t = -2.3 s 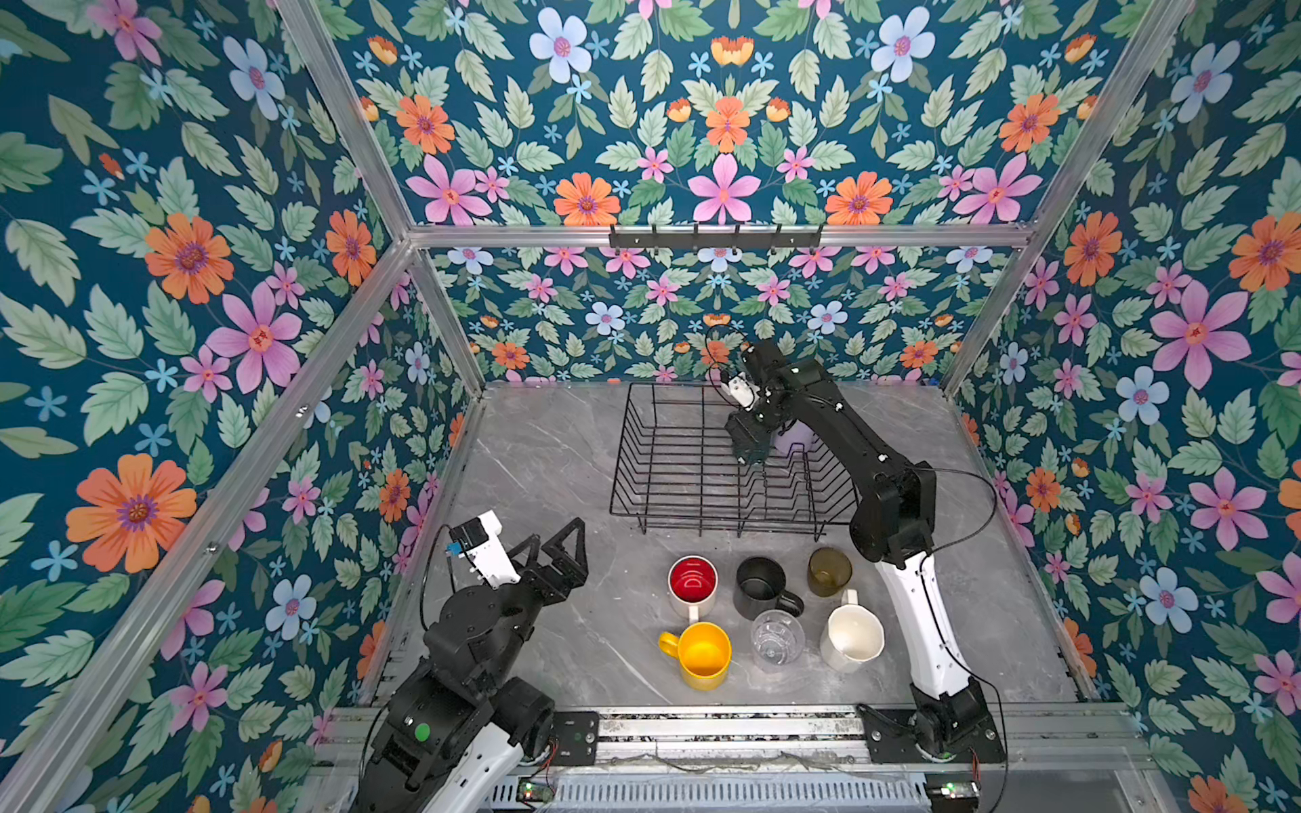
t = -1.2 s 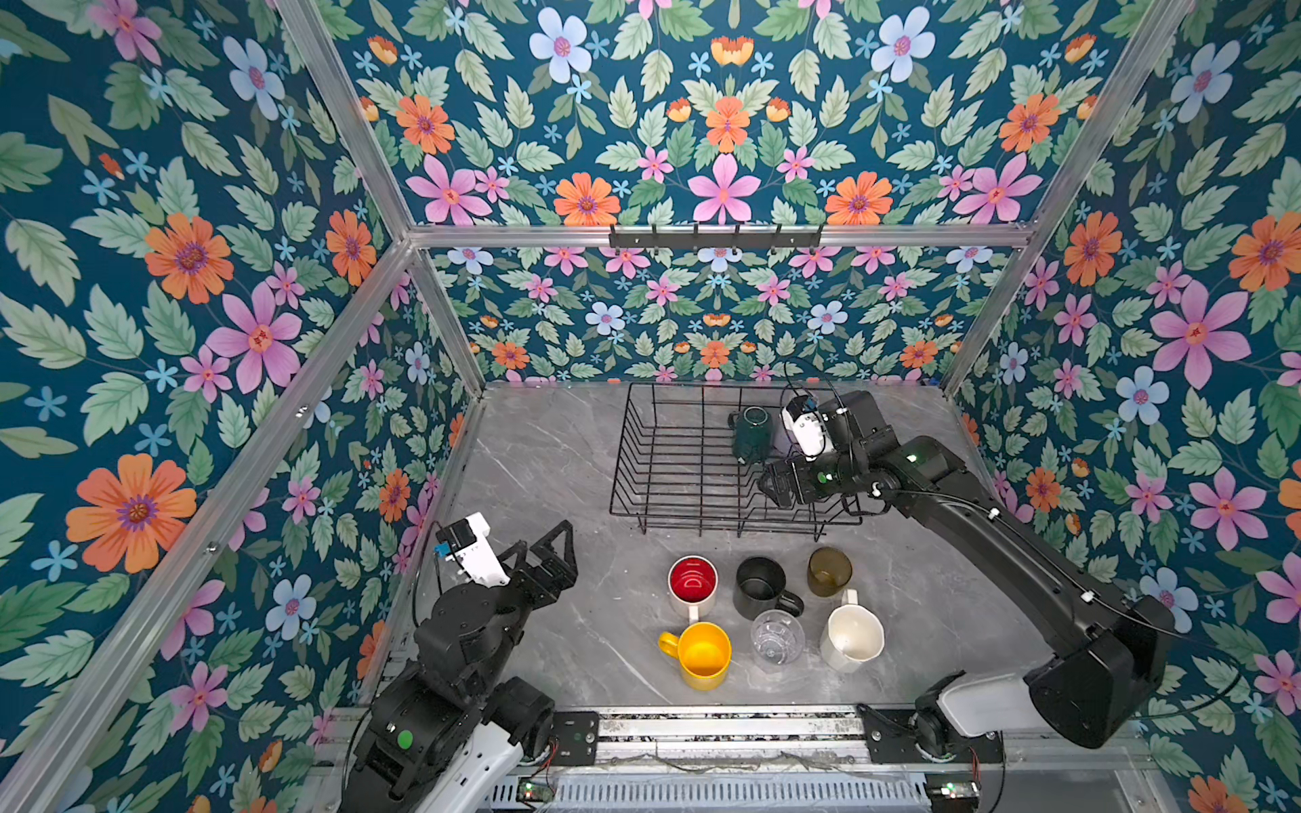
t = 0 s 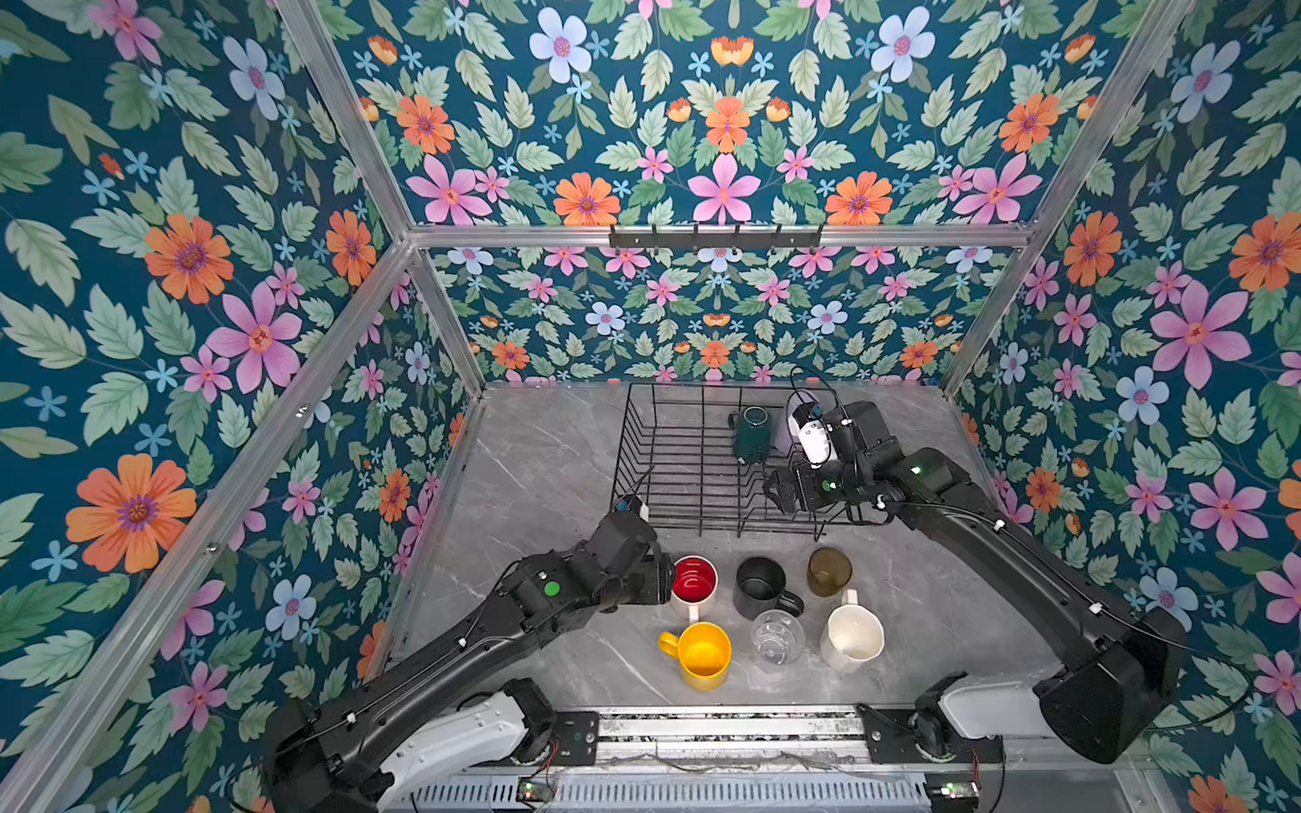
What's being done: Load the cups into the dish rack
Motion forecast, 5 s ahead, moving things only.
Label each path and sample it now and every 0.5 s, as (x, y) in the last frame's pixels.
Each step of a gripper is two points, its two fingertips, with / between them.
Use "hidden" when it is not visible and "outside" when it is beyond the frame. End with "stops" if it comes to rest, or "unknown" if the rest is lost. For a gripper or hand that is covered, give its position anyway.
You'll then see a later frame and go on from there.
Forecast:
white mug with red interior: (693, 583) (693, 583) (693, 583) (693, 585) (695, 593) (685, 591) (663, 569) (657, 545) (684, 522) (705, 512) (724, 514)
robot's left gripper: (642, 572)/(675, 573) (652, 574)/(684, 576) (659, 579)/(688, 582) (664, 583)/(684, 585) (671, 586)/(675, 586) (661, 586)/(664, 586) (631, 566)/(634, 566) (632, 541)/(635, 541) (658, 517)/(661, 518) (691, 504)/(693, 505) (706, 505)/(707, 505)
robot's right gripper: (766, 490)/(811, 476) (768, 495)/(813, 480) (768, 494)/(813, 479) (768, 496)/(813, 481) (767, 495)/(812, 480) (767, 494)/(812, 479) (765, 493)/(809, 479) (758, 480)/(785, 476) (760, 478)/(771, 471) (761, 488)/(767, 479) (756, 505)/(757, 491)

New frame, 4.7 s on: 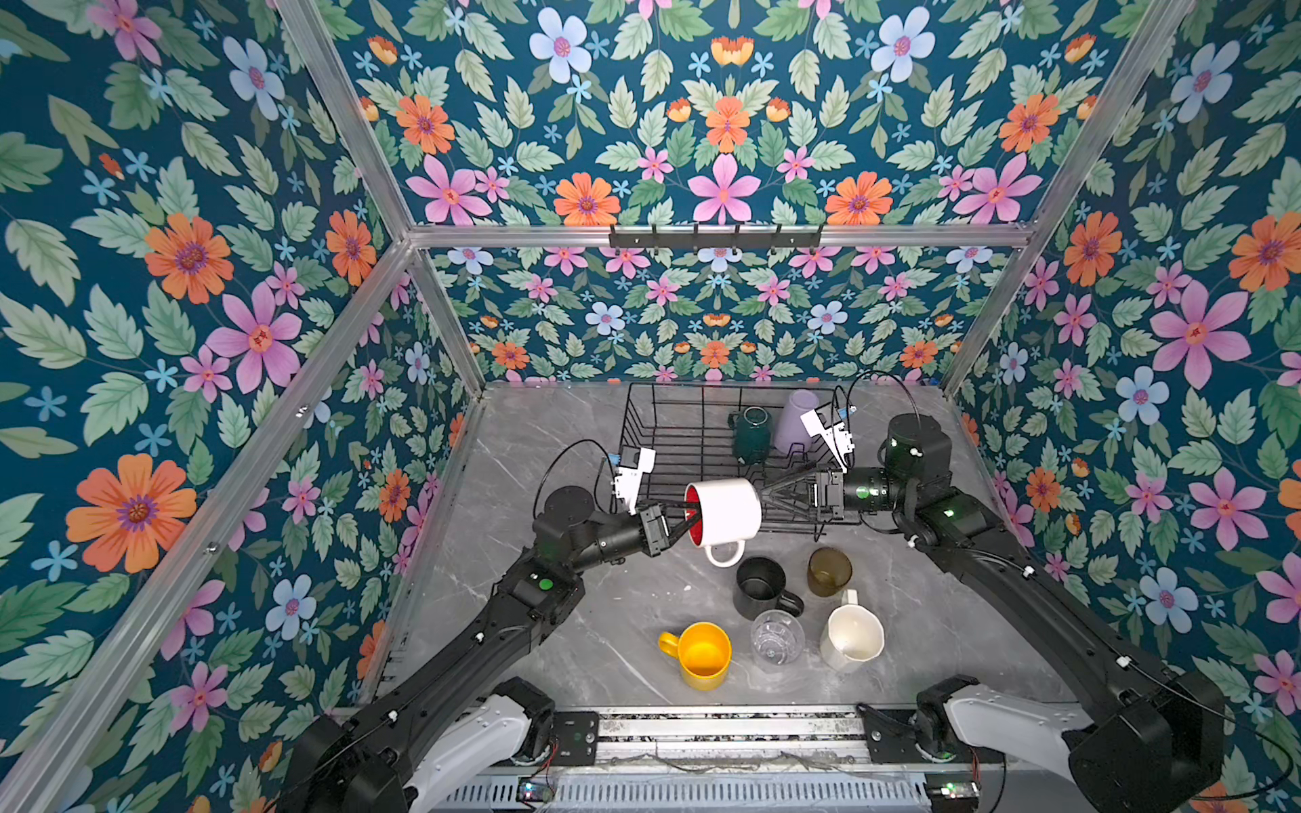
white mug with red interior: (722, 514) (725, 514) (726, 513) (724, 511) (725, 511) (726, 513) (727, 514) (731, 509) (755, 492) (800, 482) (826, 473)
robot's left gripper: (702, 505)/(703, 505) (707, 505)/(708, 506) (710, 505)/(711, 505) (709, 503)/(710, 504) (710, 503)/(711, 504) (712, 505)/(713, 506) (712, 506)/(712, 506) (709, 504)/(713, 505) (690, 498)/(709, 502) (617, 495)/(656, 495) (575, 512)/(621, 510)
robot's right gripper: (762, 493)/(765, 483) (746, 514)/(747, 498) (732, 521)/(733, 506) (722, 515)/(723, 503) (718, 515)/(719, 501) (719, 515)/(718, 505) (720, 517)/(718, 504) (722, 511)/(725, 500) (743, 491)/(755, 484) (783, 484)/(817, 474) (815, 481)/(858, 465)

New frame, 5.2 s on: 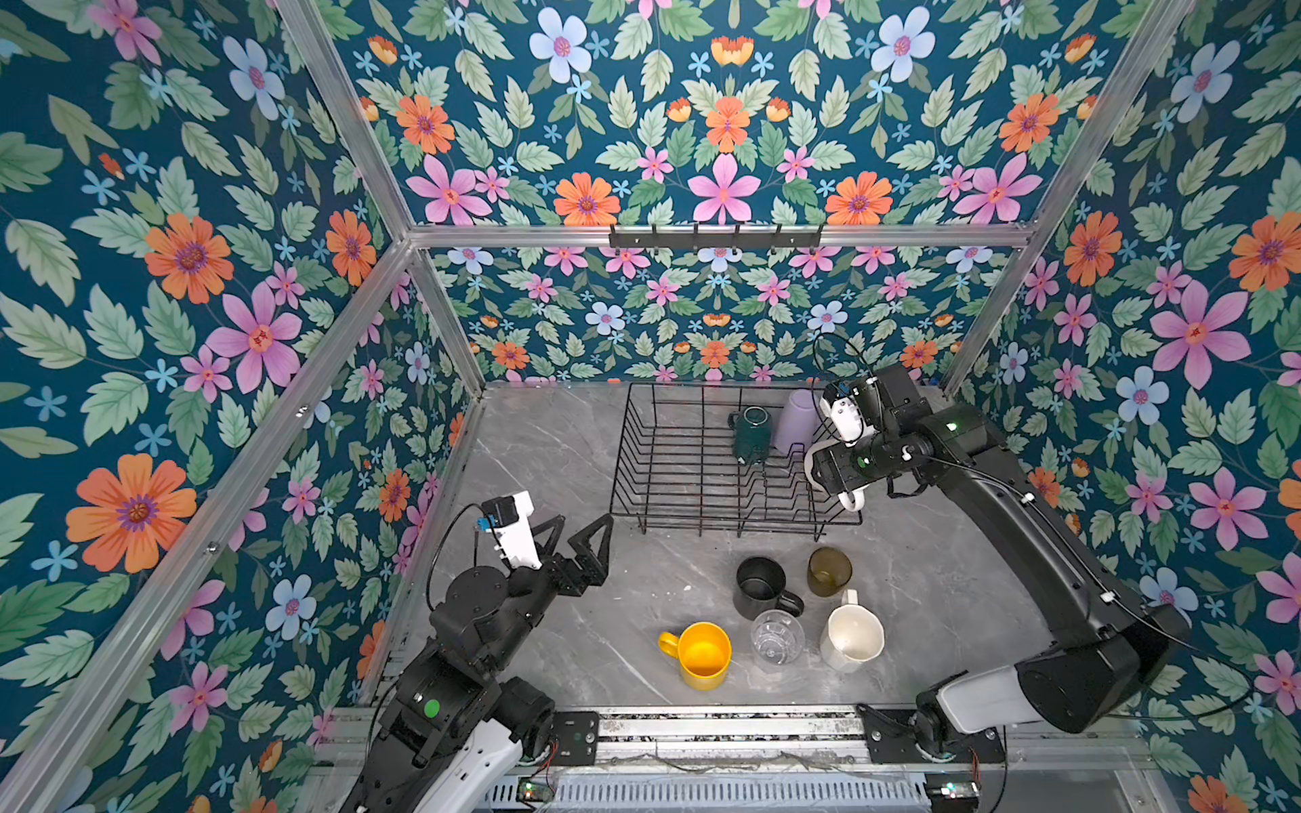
white mug with red interior: (836, 470) (829, 463) (821, 463) (815, 468) (810, 471) stops
robot's left gripper: (564, 519)/(611, 518) (545, 534)/(593, 533) (542, 535)/(590, 533) (540, 535)/(588, 533) (538, 537)/(586, 534) (537, 537)/(585, 534) (536, 537)/(585, 534) (536, 539)/(584, 536) (535, 539)/(584, 536) (538, 540)/(587, 536) (569, 538)/(616, 539)
robot's right gripper: (817, 474)/(860, 458) (810, 467)/(851, 452) (803, 466)/(842, 451) (798, 470)/(835, 455) (794, 474)/(829, 459) (791, 480)/(826, 465) (791, 481)/(826, 467) (789, 482)/(827, 467) (789, 470)/(830, 455) (783, 460)/(830, 448) (795, 474)/(843, 470)

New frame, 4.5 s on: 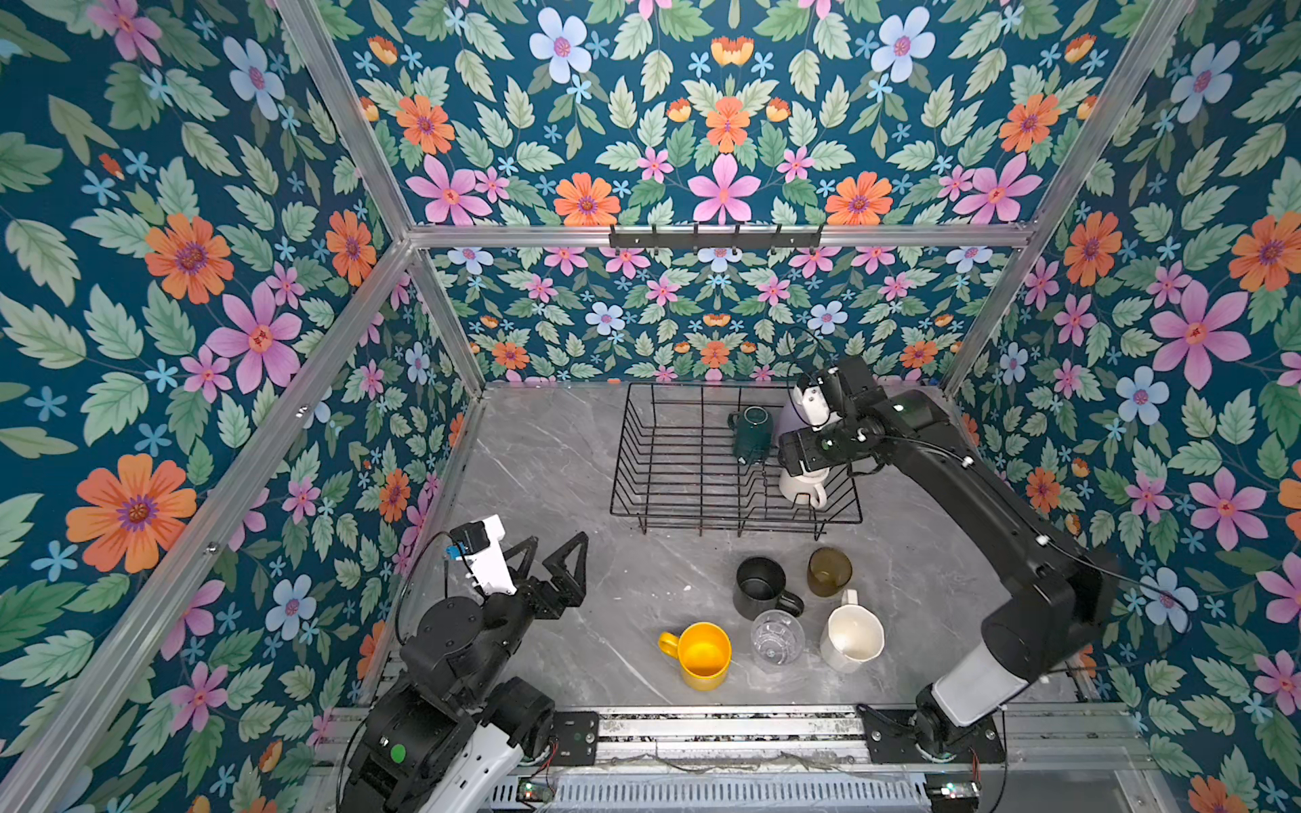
yellow mug: (701, 654) (701, 654) (701, 654) (701, 654) (701, 654) (701, 654) (701, 654) (700, 653) (697, 650) (679, 585) (681, 549)
robot's left gripper: (538, 540)/(587, 536) (569, 538)/(616, 539) (623, 549)/(657, 558) (664, 578)/(698, 599) (677, 606)/(708, 631) (679, 616)/(707, 641) (679, 625)/(702, 645) (685, 634)/(693, 641) (681, 632)/(683, 633) (651, 573)/(653, 575) (652, 543)/(655, 543)
robot's right gripper: (783, 460)/(830, 448) (795, 474)/(843, 470) (794, 479)/(842, 473) (794, 481)/(841, 475) (794, 484)/(840, 478) (795, 487)/(842, 480) (796, 489)/(843, 482) (797, 491)/(843, 484) (795, 489)/(841, 482) (783, 481)/(823, 477) (767, 472)/(793, 470)

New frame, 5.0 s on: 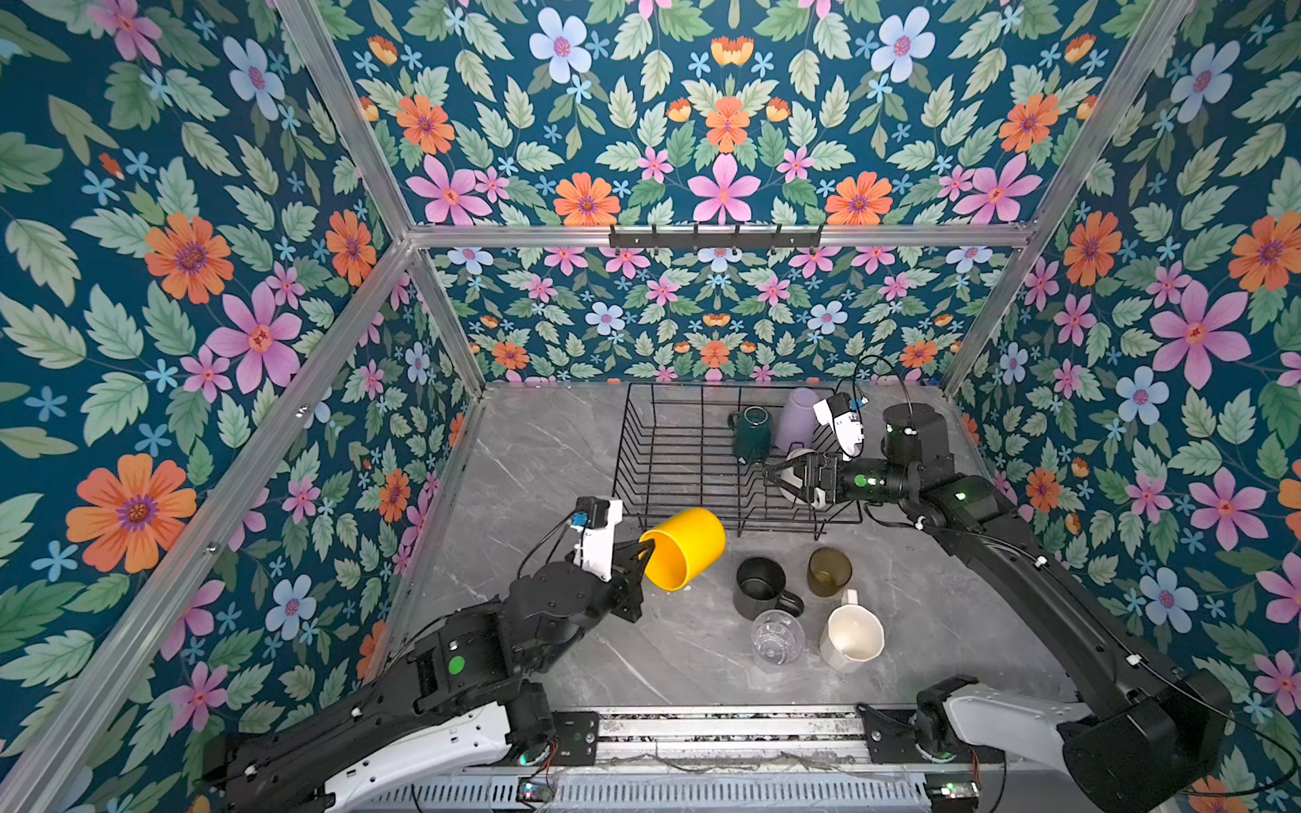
yellow mug: (681, 549) (673, 515) (688, 500) (708, 495) (712, 500) (713, 500) (713, 500) (713, 500) (717, 498) (720, 497) (751, 484)
robot's left gripper: (652, 543)/(655, 543) (644, 505)/(647, 505) (661, 492)/(663, 492) (685, 494)/(685, 494) (688, 498)/(688, 498) (688, 498)/(689, 498) (688, 499)/(689, 499) (688, 500)/(688, 499) (689, 500)/(689, 500) (688, 499)/(689, 499) (675, 492)/(684, 494)
robot's right gripper: (767, 472)/(793, 470) (770, 474)/(793, 472) (771, 483)/(790, 478) (776, 491)/(785, 467) (757, 501)/(760, 457) (733, 511)/(731, 463) (709, 524)/(703, 478) (701, 525)/(695, 482) (701, 524)/(695, 488) (704, 520)/(702, 485) (731, 504)/(743, 472)

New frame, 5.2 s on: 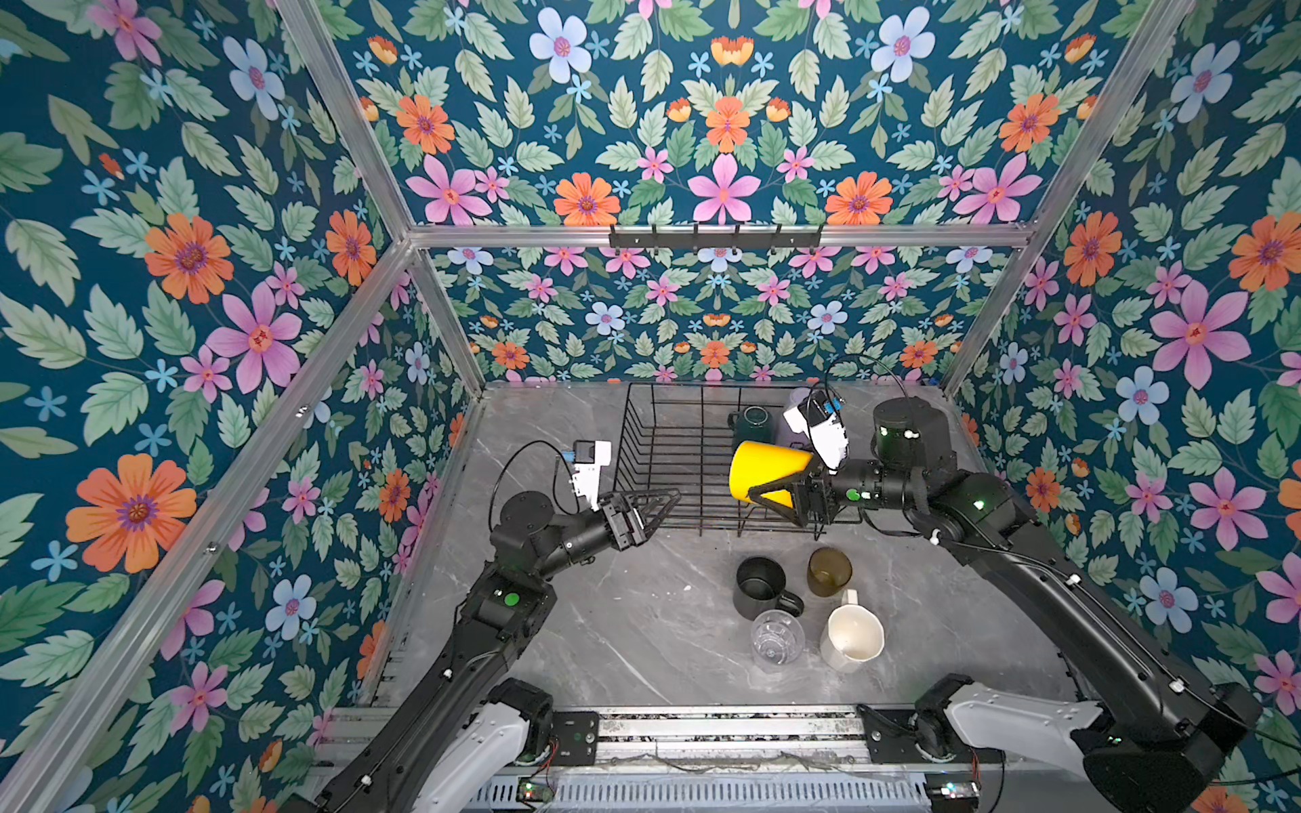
robot's left gripper: (660, 491)/(676, 491) (578, 503)/(616, 496) (539, 527)/(585, 515) (530, 537)/(578, 523) stops
robot's right gripper: (752, 491)/(774, 463) (771, 469)/(809, 450) (759, 467)/(797, 449) (760, 475)/(796, 456) (757, 479)/(792, 461) (751, 487)/(785, 470) (749, 495)/(783, 479) (747, 497)/(780, 481) (746, 498)/(781, 481) (745, 493)/(782, 476) (777, 498)/(819, 483)

